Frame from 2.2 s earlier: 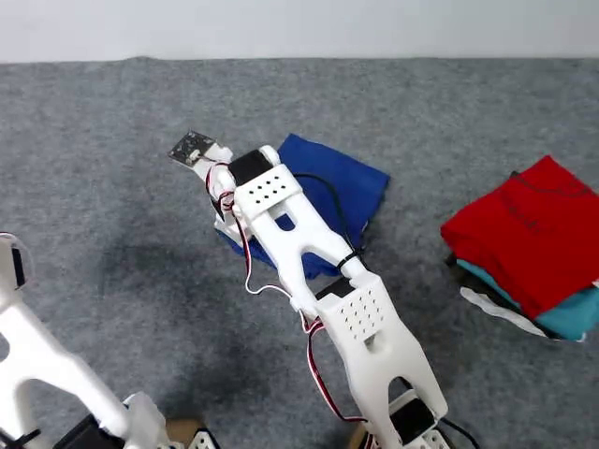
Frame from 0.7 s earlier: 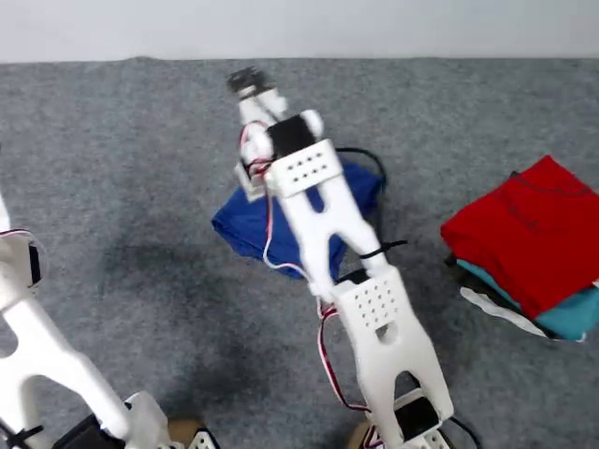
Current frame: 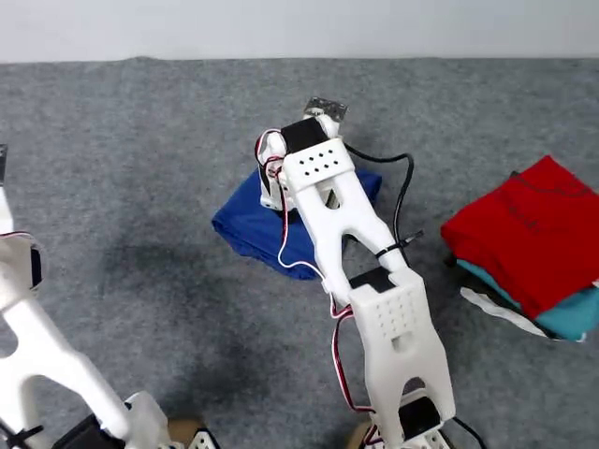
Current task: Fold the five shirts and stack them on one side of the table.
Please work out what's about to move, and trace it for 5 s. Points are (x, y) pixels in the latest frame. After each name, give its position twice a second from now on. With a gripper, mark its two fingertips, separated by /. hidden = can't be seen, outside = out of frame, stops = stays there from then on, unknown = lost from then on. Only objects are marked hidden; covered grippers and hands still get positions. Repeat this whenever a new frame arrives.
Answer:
folded blue shirt: (299, 210) (299, 210) (297, 207) (305, 196) (346, 179) (416, 177) (477, 183) (514, 197) (504, 195) (479, 191) (503, 206)
left gripper: (6, 254)/(1, 256) (7, 254)/(2, 256) (7, 254)/(2, 256) (8, 254)/(3, 256) (9, 254)/(4, 256) (9, 254)/(4, 256) (9, 254)/(4, 256) (15, 251)/(9, 253) (30, 245)/(23, 245) (40, 243)/(32, 243) (41, 244)/(34, 244)
right gripper: (293, 220)/(331, 202) (312, 210)/(354, 226) (318, 202)/(340, 205) (335, 182)/(346, 184) (375, 153)/(385, 154) (445, 146)/(455, 149) (509, 153)/(519, 157) (552, 175)/(562, 180) (542, 173)/(552, 178) (515, 163)/(525, 167) (545, 181)/(555, 188)

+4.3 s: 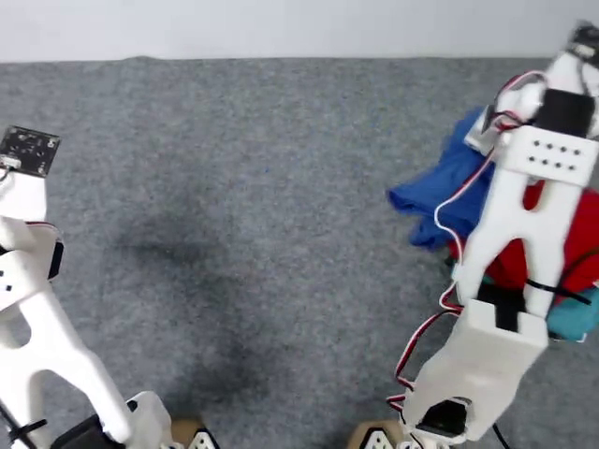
folded blue shirt: (470, 185) (494, 200) (517, 215) (535, 228) (529, 229) (524, 234) (525, 238) (526, 239) (535, 235) (533, 238) (529, 238)
right gripper: (504, 155)/(513, 159) (533, 174)/(543, 180) (563, 193)/(573, 200) (572, 210)/(583, 219) (498, 222)/(512, 229) (491, 218)/(504, 223) (525, 230)/(537, 236) (535, 234)/(548, 240) outside (580, 215)/(592, 223) (496, 234)/(509, 240)

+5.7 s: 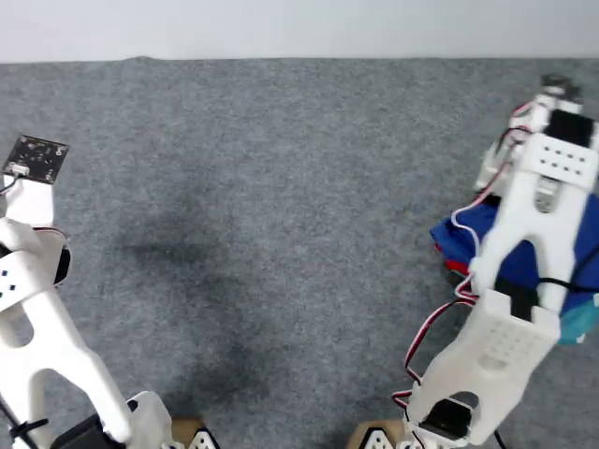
left gripper: (46, 250)/(38, 250) (47, 251)/(40, 251) (49, 253)/(41, 253) (47, 251)/(39, 251) (45, 249)/(38, 249) (90, 256)/(82, 256) (104, 273)/(96, 275) (146, 276)/(138, 277) (186, 280)/(179, 279) (190, 296)/(183, 295) (168, 304)/(161, 304)
right gripper: (493, 208)/(506, 213) (511, 204)/(525, 210) (530, 200)/(544, 206) (528, 187)/(542, 193) (527, 175)/(540, 180) (536, 152)/(549, 157) (500, 197)/(513, 203) (453, 254)/(464, 257) (410, 303)/(420, 304) (392, 323)/(402, 322) (419, 327)/(430, 329)

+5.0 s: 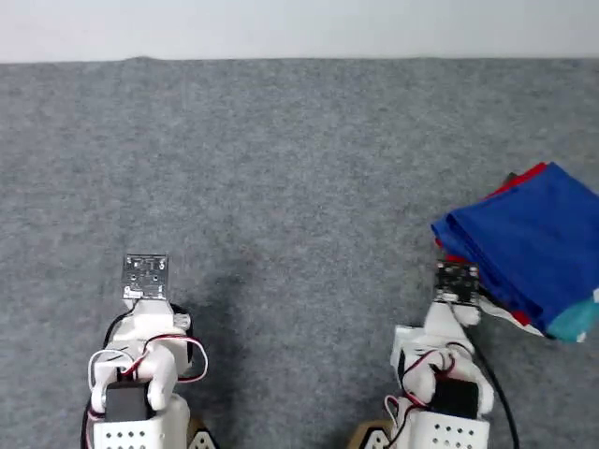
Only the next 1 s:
right gripper: (419, 327)/(430, 329) (433, 332)/(444, 335) (433, 332)/(444, 335)

